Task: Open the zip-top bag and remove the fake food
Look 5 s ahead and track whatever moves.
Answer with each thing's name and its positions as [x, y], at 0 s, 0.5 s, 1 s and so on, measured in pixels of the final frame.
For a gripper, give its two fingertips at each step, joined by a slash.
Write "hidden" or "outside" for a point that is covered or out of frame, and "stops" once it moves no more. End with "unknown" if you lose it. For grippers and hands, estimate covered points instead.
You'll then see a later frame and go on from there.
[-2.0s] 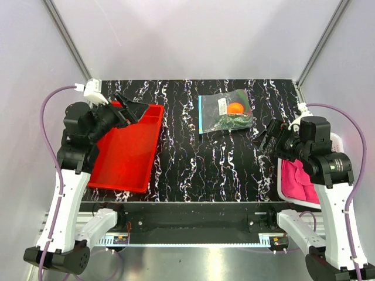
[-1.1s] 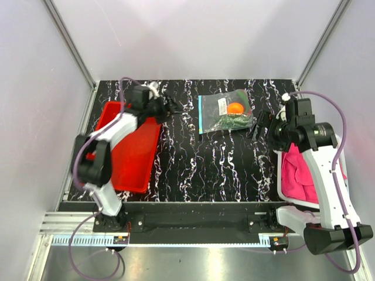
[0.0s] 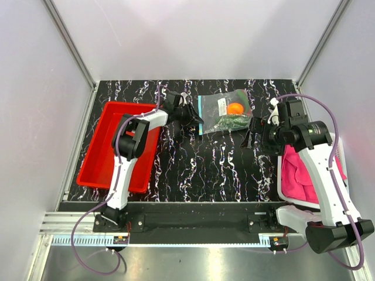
clear zip-top bag with blue zipper: [226, 112] [222, 118] [224, 129] [228, 137] [229, 139] stops
fake orange: [235, 109] [232, 114] [234, 129] [237, 139] [237, 141] stops
fake green cucumber: [234, 121] [232, 126] [234, 141] [239, 150] stops
fake green onion: [230, 123] [229, 129] [232, 143] [237, 151] stops
fake red chili pepper: [248, 109] [243, 113] hidden [245, 137] [245, 139] stops
robot's left gripper: [200, 124]/[203, 122] [203, 129]/[203, 129] [216, 135]/[216, 135] [222, 145]/[222, 145] [221, 149]/[221, 149] [213, 156]/[220, 150] [217, 160]/[222, 156] [223, 158]/[224, 157] stops
robot's right gripper: [242, 147]/[261, 151] [238, 151]/[257, 155] [224, 142]/[234, 157] [229, 153]/[231, 167] [229, 154]/[229, 157] [229, 154]/[229, 154] [229, 155]/[229, 155] [229, 155]/[229, 155] [227, 154]/[228, 160] [225, 160]/[225, 161] [226, 161]/[226, 161]

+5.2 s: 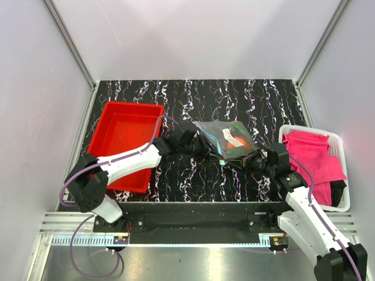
clear zip-top bag with blue zipper: [227, 140] [226, 140] [226, 140] [226, 141] [225, 142] [225, 142] [221, 143] [222, 147] [228, 150] stops
fake orange: [236, 143] [236, 144] [236, 144] [236, 144] [235, 145] [232, 144] [229, 143] [224, 143] [226, 145] [225, 147] [224, 148]
robot's left gripper: [222, 157]/[222, 157] [220, 154]/[220, 153] [222, 156]/[222, 156] [222, 157]/[223, 157] [206, 145]/[206, 145] [191, 130]/[191, 130] [189, 122]/[189, 122] [201, 128]/[201, 128] stops
robot's right gripper: [226, 160]/[226, 160] [224, 161]/[225, 166] [224, 160]/[224, 164] [224, 161]/[224, 161] [225, 162]/[225, 162] [226, 163]/[226, 163] [225, 163]/[225, 165] [220, 133]/[231, 139] [218, 153]/[228, 151] [221, 159]/[230, 157] [222, 156]/[229, 153]

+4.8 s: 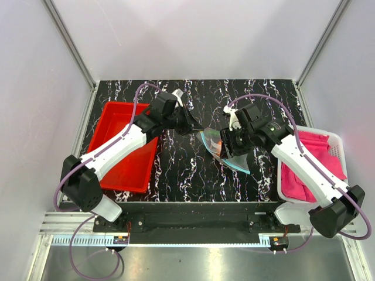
clear zip-top bag with blue zipper: [227, 150] [226, 150] [225, 150] [223, 150] [224, 153] [219, 151] [216, 150] [217, 151] [218, 153] stops
fake orange: [224, 148] [223, 148] [221, 150] [219, 154] [219, 157] [217, 155] stops
robot's left gripper: [202, 129]/[203, 129] [202, 129]/[203, 129] [200, 128]/[204, 126] [190, 147]/[202, 147] [192, 159]/[206, 158] [192, 145]/[192, 145] [189, 150]/[193, 150] [202, 136]/[205, 137] [213, 154]/[214, 154] [211, 161]/[217, 164] [212, 164]/[220, 167]
robot's right gripper: [221, 157]/[230, 154] [220, 155]/[227, 153] [223, 156]/[223, 156] [217, 151]/[217, 151] [216, 152]/[216, 152] [224, 142]/[224, 142] [231, 142]/[231, 142] [227, 146]/[227, 146] [225, 144]/[225, 144] stops

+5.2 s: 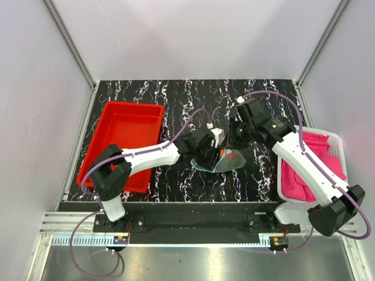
clear zip-top bag with blue zipper: [219, 155] [222, 156] [225, 155] [225, 155] stops
fake orange: [218, 154] [220, 158] [223, 158] stops
fake green cucumber: hidden [216, 156] [210, 149] [174, 144] [138, 138] [144, 138] [148, 142] stops
robot's left gripper: [214, 166]/[219, 168] [216, 158]/[221, 161] [196, 152]/[201, 155] [151, 146]/[158, 148] [129, 147]/[135, 146] [143, 146]/[148, 145] [135, 150]/[149, 145] [190, 140]/[196, 142] [219, 163]/[223, 166] [224, 166]/[231, 171] [228, 169]/[232, 170]
robot's right gripper: [222, 146]/[222, 146] [229, 149]/[229, 149] [239, 149]/[239, 149] [239, 150]/[239, 150] [237, 150]/[237, 150] [236, 150]/[236, 150] [234, 151]/[234, 151] [230, 150]/[230, 150] stops

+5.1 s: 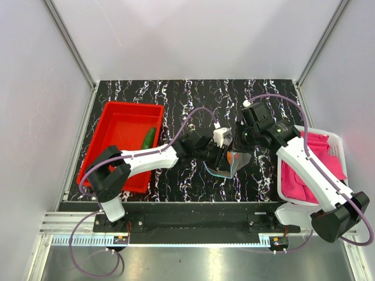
clear zip-top bag with blue zipper: [226, 157] [225, 159] [222, 154] [219, 152] [221, 150] [222, 149] [221, 149] [219, 149] [219, 149] [219, 151] [220, 153]
fake orange: [224, 159] [221, 160] [210, 156] [212, 153] [216, 156] [218, 156] [218, 156] [217, 155] [217, 155] [217, 157] [218, 159]
fake green onion: hidden [221, 166] [216, 151] [198, 124] [179, 99] [139, 122] [126, 140] [125, 146] [130, 146] stops
fake red chili pepper: [233, 156] hidden [229, 167] [223, 170] [227, 171] [228, 171] [229, 170] [229, 168] [229, 167] [229, 168] [230, 170]
robot's left gripper: [229, 169]/[231, 170] [225, 169]/[225, 169] [217, 149]/[217, 149] [195, 114]/[195, 114] [167, 73]/[167, 73] [123, 89]/[123, 89] [114, 123]/[114, 123] [111, 134]/[126, 128] [186, 141]/[194, 144] [214, 141]/[220, 143] [216, 146]/[219, 147]
robot's right gripper: [229, 149]/[229, 149] [230, 152]/[230, 152] [234, 157]/[234, 157] [236, 156]/[236, 156] [240, 155]/[240, 155] [240, 151]/[240, 151] [239, 152]/[239, 152] [236, 152]/[236, 152] [230, 147]/[230, 147] [226, 146]/[226, 146] [225, 146]/[225, 146]

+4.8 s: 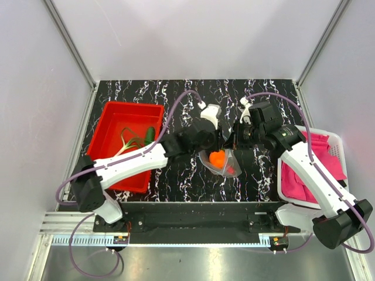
clear zip-top bag with blue zipper: [220, 152] [220, 154] [218, 162] [218, 167] [221, 170] [220, 170] [217, 167] [215, 162] [216, 161] [219, 160] [222, 158]
fake orange: [218, 159] [219, 160] [218, 170] [219, 174] [221, 174] [219, 172] [220, 166] [222, 161] [226, 148] [233, 147] [192, 132]
fake red chili pepper: [230, 170] [231, 171] [227, 181] [226, 186] [229, 187] [228, 187] [217, 183] [203, 176] [206, 176] [208, 175] [209, 175]
robot's left gripper: [219, 140]/[224, 141] [214, 150]/[221, 155] [209, 154]/[219, 161] [212, 163]/[224, 172] [213, 168]/[227, 178] [212, 169]/[224, 177] [217, 160]/[231, 168] [215, 152]/[229, 159] [220, 141]/[234, 144] [231, 137]/[237, 140] [198, 123]/[209, 128]
robot's right gripper: [225, 146]/[225, 146] [230, 146]/[230, 146] [219, 148]/[219, 148] [224, 159]/[224, 159] [229, 166]/[229, 166] [232, 167]/[232, 167] [234, 165]/[234, 165] [235, 163]/[235, 163] [239, 157]/[239, 157] [244, 158]/[244, 158] [246, 158]/[246, 158]

